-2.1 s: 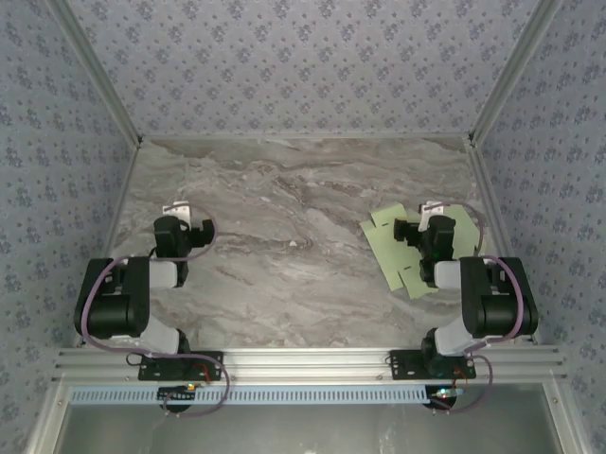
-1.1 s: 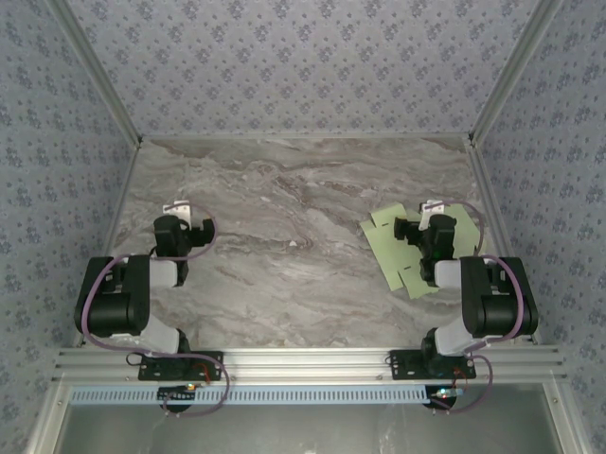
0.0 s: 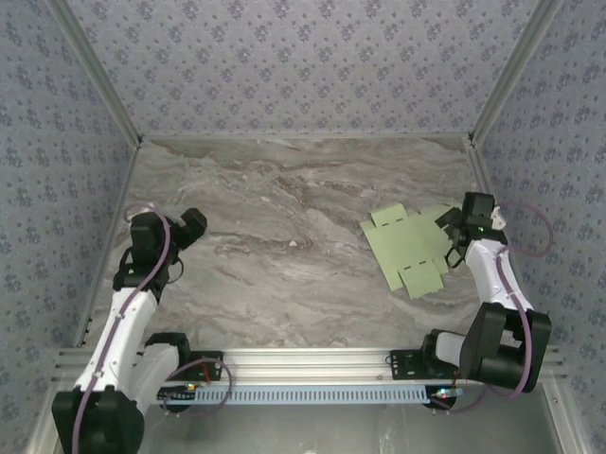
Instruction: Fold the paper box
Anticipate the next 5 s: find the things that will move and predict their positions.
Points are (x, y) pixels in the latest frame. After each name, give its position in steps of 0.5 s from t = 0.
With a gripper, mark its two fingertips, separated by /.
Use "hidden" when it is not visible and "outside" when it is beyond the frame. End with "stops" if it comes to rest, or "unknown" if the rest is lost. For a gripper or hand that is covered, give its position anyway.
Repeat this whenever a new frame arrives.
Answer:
light green paper box: (418, 247) (413, 245) (349, 240) (311, 237) (311, 237) (311, 237) (307, 237) (304, 237) (301, 237) (297, 236) (289, 214)
robot's left gripper: (173, 237)/(197, 216) (214, 245)/(242, 232) (214, 247)/(242, 234) (226, 250)/(255, 240) (261, 241)/(286, 230) (276, 250)/(302, 239) (275, 250)/(300, 240) (268, 250)/(296, 242) (268, 250)/(295, 242) (262, 250)/(291, 243) (227, 214)/(256, 204)
robot's right gripper: (449, 223)/(470, 251) (386, 226)/(414, 241) (304, 232)/(331, 232) (347, 190)/(373, 197) (361, 210)/(378, 219) (355, 217)/(370, 226) (345, 226)/(352, 232) (342, 224)/(351, 231) (345, 222)/(351, 227) (344, 224)/(344, 224) (332, 201)/(333, 201)

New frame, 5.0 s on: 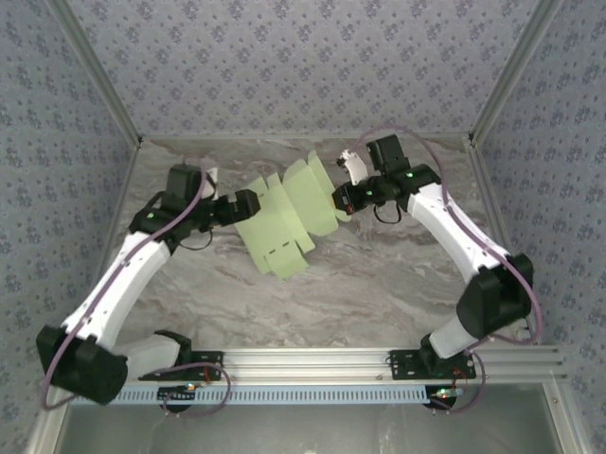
light green paper box: (289, 214) (317, 182) (311, 248) (311, 248) (311, 248) (310, 253) (311, 259) (314, 256) (312, 255) (318, 254) (321, 253)
robot's left gripper: (228, 214)/(257, 204) (206, 236)/(235, 222) (210, 242)/(236, 227) (237, 241)/(262, 232) (256, 227)/(272, 222) (267, 225)/(267, 225) (263, 234)/(263, 234) (266, 230)/(266, 230) (264, 230)/(264, 230) (270, 229)/(270, 229) (275, 232)/(275, 232)
robot's right gripper: (332, 202)/(333, 202) (329, 189)/(330, 188) (323, 282)/(325, 257) (361, 215)/(391, 211) (352, 230)/(375, 235) (327, 237)/(351, 239) (282, 248)/(307, 247) (269, 251)/(295, 248) (291, 253)/(316, 251) (298, 228)/(324, 241) (307, 196)/(320, 224)

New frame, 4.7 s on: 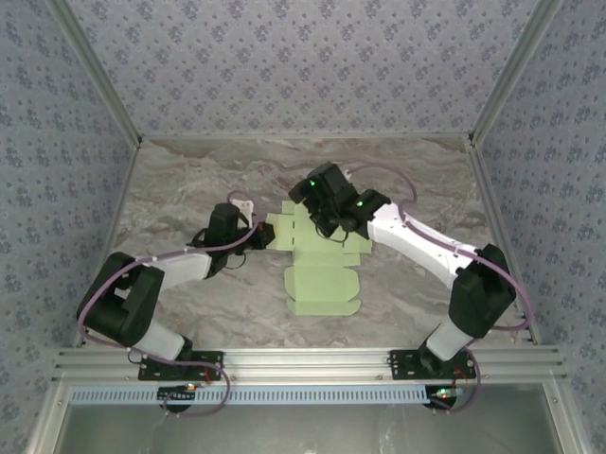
robot's left gripper: (275, 230)/(275, 230) (274, 232)/(274, 232) (273, 228)/(273, 228) (271, 228)/(271, 228) (269, 228)/(269, 228) (270, 227)/(270, 227) (270, 229)/(270, 229) (269, 229)/(269, 229) (254, 228)/(275, 229) (252, 222)/(273, 221) (261, 232)/(281, 231)
robot's right gripper: (297, 197)/(317, 220) (309, 193)/(320, 221) (304, 198)/(310, 215) (306, 204)/(308, 211) (304, 208)/(306, 212) (306, 204)/(309, 212) (304, 202)/(306, 209) (303, 205)/(305, 210) (305, 209)/(305, 210) (299, 209)/(299, 210) (296, 211)/(296, 211)

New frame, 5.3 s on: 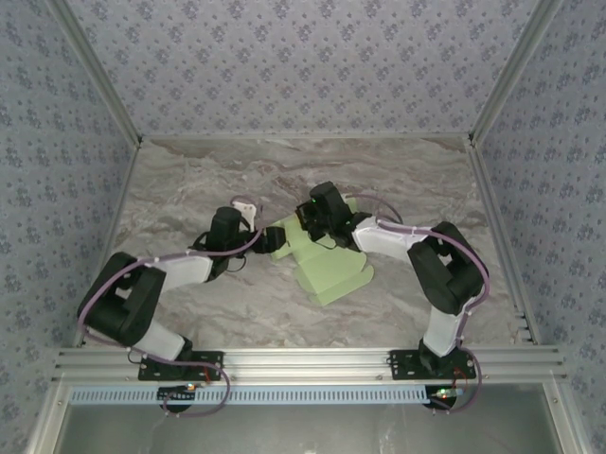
light green paper box: (324, 249) (317, 237) (311, 225) (310, 220) (311, 220) (314, 224) (319, 228) (321, 231) (322, 234) (321, 232) (309, 234)
robot's left gripper: (265, 232)/(284, 232) (244, 237)/(265, 236) (232, 238)/(255, 240) (250, 237)/(267, 243) (264, 232)/(276, 239) (276, 235)/(285, 241) (283, 234)/(291, 239) (281, 231)/(291, 235) (278, 229)/(290, 232) (279, 221)/(290, 224) (278, 217)/(283, 219)
robot's right gripper: (298, 214)/(299, 214) (296, 200)/(296, 201) (291, 206)/(292, 207) (290, 204)/(290, 205) (291, 205)/(291, 206) (292, 208)/(292, 209) (297, 210)/(297, 211) (301, 216)/(301, 216) (303, 221)/(303, 222) (299, 215)/(299, 215) (296, 215)/(297, 218)

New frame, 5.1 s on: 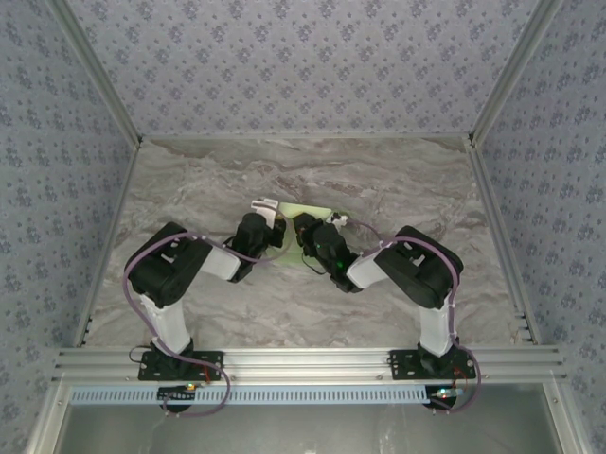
light green paper box: (306, 235) (300, 236) (302, 243) (303, 253) (307, 255) (311, 257) (314, 259) (315, 261) (316, 264) (310, 267) (309, 265)
robot's left gripper: (277, 216)/(282, 217) (281, 215)/(283, 215) (284, 219)/(285, 220) (294, 222)/(295, 223) (303, 231)/(304, 233) (310, 231)/(313, 236) (311, 229)/(316, 235) (315, 229)/(316, 231) (316, 230)/(317, 231) (304, 234)/(305, 235) (303, 228)/(311, 235)
robot's right gripper: (295, 216)/(296, 220) (295, 223)/(298, 233) (323, 237)/(334, 251) (354, 213)/(374, 221) (320, 224)/(336, 227) (321, 225)/(334, 228) (321, 224)/(333, 227) (316, 228)/(327, 231) (321, 231)/(334, 235) (329, 229)/(346, 228) (316, 235)/(330, 235)

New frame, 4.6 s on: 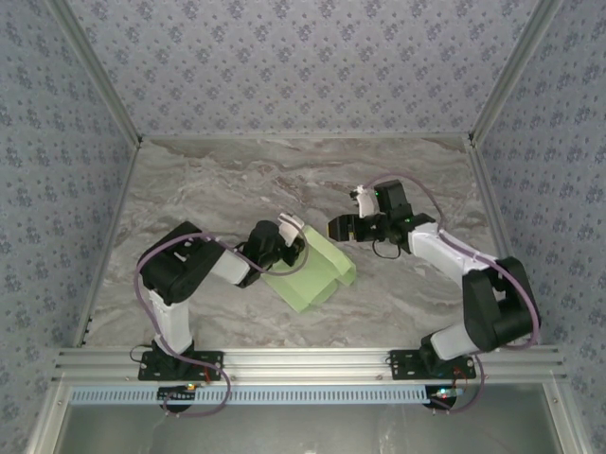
robot's right gripper: (327, 230)/(343, 229) (316, 234)/(330, 234) (317, 234)/(330, 235) (315, 235)/(328, 236) (311, 245)/(325, 246) (328, 241)/(344, 238) (321, 218)/(337, 217) (307, 225)/(322, 226) (304, 227)/(320, 226) (307, 228)/(323, 227) (310, 229)/(325, 228)

